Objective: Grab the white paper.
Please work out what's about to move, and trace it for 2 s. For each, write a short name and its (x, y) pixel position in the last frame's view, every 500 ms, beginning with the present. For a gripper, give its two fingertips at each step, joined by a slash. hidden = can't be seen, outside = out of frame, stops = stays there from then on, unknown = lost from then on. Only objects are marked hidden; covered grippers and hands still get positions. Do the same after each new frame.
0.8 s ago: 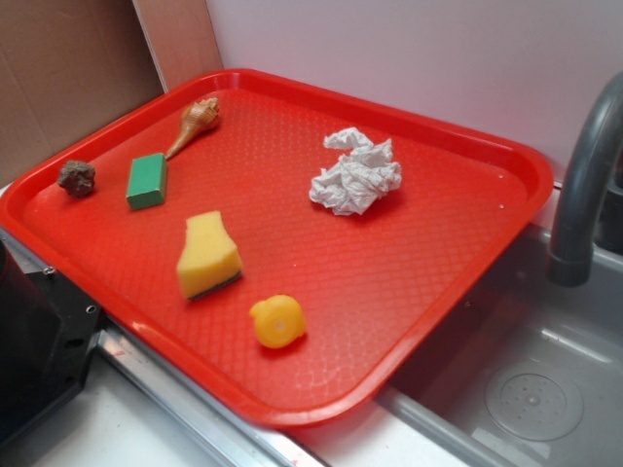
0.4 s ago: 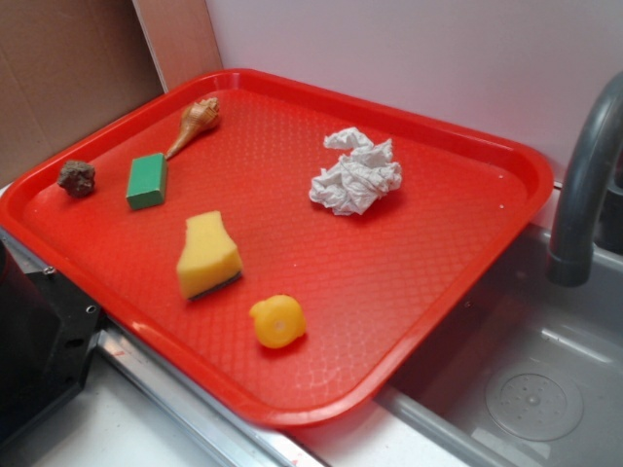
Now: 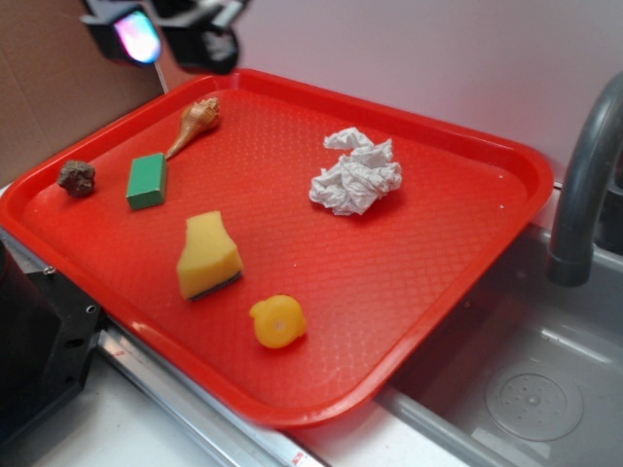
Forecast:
crumpled white paper: (355, 174) (355, 174) (338, 168) (295, 152) (252, 136)
robot's right gripper: (153, 70)/(213, 78) (308, 149)/(379, 160) (345, 171)/(399, 188) (328, 162)/(350, 172) (235, 108)/(252, 115)

